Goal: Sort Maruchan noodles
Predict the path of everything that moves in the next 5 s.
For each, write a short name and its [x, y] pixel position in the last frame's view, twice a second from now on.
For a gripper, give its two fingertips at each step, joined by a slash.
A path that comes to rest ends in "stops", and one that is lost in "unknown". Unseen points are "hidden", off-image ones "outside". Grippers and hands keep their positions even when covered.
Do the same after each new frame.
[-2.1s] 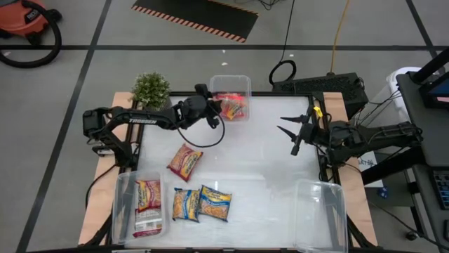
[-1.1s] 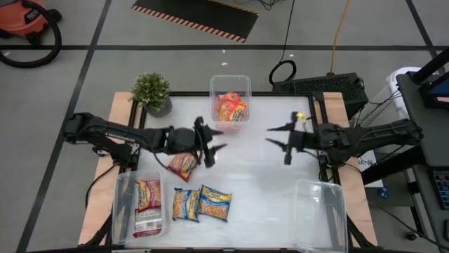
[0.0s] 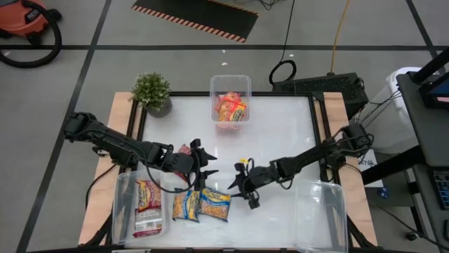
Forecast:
blue noodle packet: [215, 203] [215, 203] [214, 203] [213, 203] [214, 202] [217, 188] [228, 195] [233, 195] [237, 194] stops
robot's left gripper: [217, 159]/[219, 170] [215, 169]/[216, 180] [216, 175]/[216, 188] [214, 177]/[214, 189] [212, 175]/[212, 187] [216, 177]/[217, 189] [224, 179]/[224, 191] [233, 185]/[231, 196] [236, 186]/[235, 197] [236, 184]/[235, 194] [235, 181]/[235, 194]
robot's right gripper: [230, 196]/[228, 189] [229, 203]/[226, 195] [227, 202]/[225, 194] [225, 199]/[225, 197] [224, 195]/[224, 195] [230, 182]/[230, 182] [239, 188]/[239, 187] [241, 187]/[241, 187] [244, 184]/[244, 184] [242, 181]/[242, 180] [241, 177]/[241, 177]

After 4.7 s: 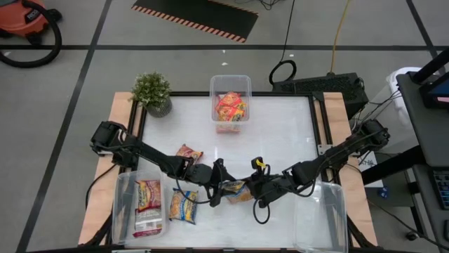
blue noodle packet: [238, 192] [237, 190] [236, 189] [236, 188] [237, 188] [238, 186] [240, 184] stops
robot's left gripper: [236, 182]/[235, 194] [235, 181]/[234, 194] [235, 181]/[234, 194] [235, 180]/[235, 193] [236, 181]/[235, 193] [236, 182]/[236, 190] [236, 181]/[236, 187] [237, 179]/[237, 186] [239, 177]/[239, 185] [239, 176]/[239, 184] [239, 178]/[239, 189]
robot's right gripper: [242, 180]/[242, 180] [240, 178]/[240, 177] [238, 178]/[238, 178] [238, 178]/[238, 178] [238, 176]/[238, 176] [238, 176]/[238, 176] [240, 177]/[240, 173] [248, 185]/[249, 175] [241, 185]/[242, 170] [239, 183]/[240, 173] [243, 187]/[243, 181]

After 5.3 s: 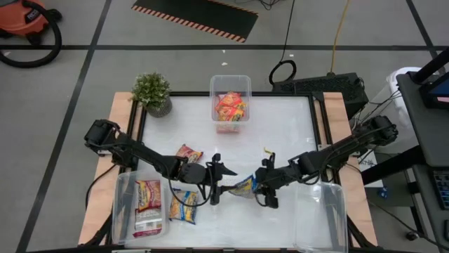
blue noodle packet: [246, 188] [277, 196] [311, 204] [315, 204] [313, 208] stops
robot's left gripper: [237, 175]/[237, 187] [235, 178]/[235, 190] [234, 180]/[234, 193] [233, 180]/[233, 193] [233, 181]/[233, 193] [233, 181]/[233, 193] [233, 180]/[233, 192] [233, 180]/[233, 192] [219, 158]/[223, 168] [199, 150]/[204, 159] [170, 142]/[178, 148]
robot's right gripper: [253, 192]/[253, 186] [283, 200]/[283, 196] [319, 209]/[319, 206] [323, 209]/[324, 205] [320, 215]/[321, 210] [318, 220]/[319, 211] [323, 212]/[326, 204] [303, 206]/[302, 198] [264, 180]/[266, 171] [237, 175]/[237, 166] [227, 177]/[226, 168]

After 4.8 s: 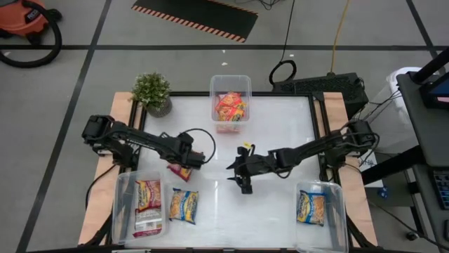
dark red noodle packet: [184, 162] [192, 166] [198, 168] [199, 169] [199, 168] [198, 167] [198, 166] [202, 163] [210, 159] [213, 156] [216, 154]
robot's left gripper: [174, 144]/[182, 151] [173, 145]/[181, 151] [203, 153]/[208, 161] [194, 153]/[199, 161] [190, 155]/[196, 163] [193, 159]/[199, 167] [195, 161]/[200, 169] [203, 162]/[208, 171] [209, 164]/[212, 175] [214, 159]/[218, 170] [216, 154]/[221, 164]
robot's right gripper: [227, 178]/[227, 169] [227, 178]/[227, 169] [226, 179]/[226, 170] [219, 186]/[220, 174] [214, 187]/[214, 176] [210, 181]/[211, 174] [211, 171]/[211, 171] [217, 165]/[217, 165] [222, 160]/[222, 160] [225, 156]/[225, 156] [225, 154]/[225, 154]

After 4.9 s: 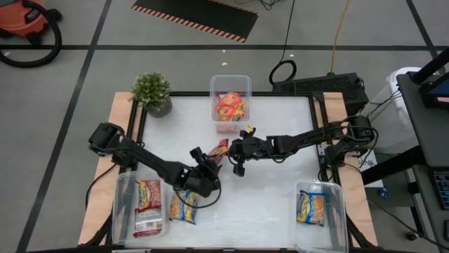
dark red noodle packet: [215, 155] [217, 153] [218, 153] [212, 170] [206, 187] [178, 197] [156, 196] [147, 197] [146, 198] [149, 210] [149, 210]
robot's left gripper: [216, 155]/[221, 165] [214, 149]/[220, 157] [216, 153]/[219, 157] [217, 159]/[219, 164] [206, 183]/[205, 189] [170, 195]/[168, 201] [152, 192]/[149, 197] [145, 194]/[141, 199] [143, 191]/[138, 198] [135, 198]/[127, 209] [157, 196]/[153, 209]
robot's right gripper: [224, 153]/[224, 153] [225, 155]/[225, 155] [225, 156]/[225, 156] [235, 155]/[236, 152] [257, 157]/[258, 152] [260, 160]/[260, 155] [258, 163]/[258, 158] [258, 163]/[258, 158] [258, 163]/[258, 158] [257, 164]/[257, 159] [250, 166]/[250, 161]

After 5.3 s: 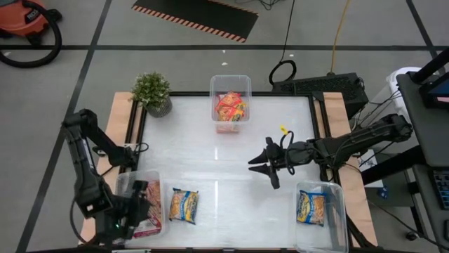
robot's left gripper: [155, 206]/[152, 217] [142, 214]/[142, 218] [148, 205]/[148, 208] [154, 206]/[154, 209] [188, 181]/[188, 184] [200, 173]/[200, 176] [200, 173]/[201, 176] [200, 173]/[201, 176] stops
robot's right gripper: [249, 168]/[248, 163] [247, 169]/[247, 164] [241, 172]/[241, 167] [232, 173]/[232, 168] [208, 189]/[208, 185] [202, 195]/[201, 190] [199, 198]/[198, 189] [199, 201]/[197, 192] [198, 200]/[196, 191] [197, 202]/[195, 196] [197, 197]/[197, 197]

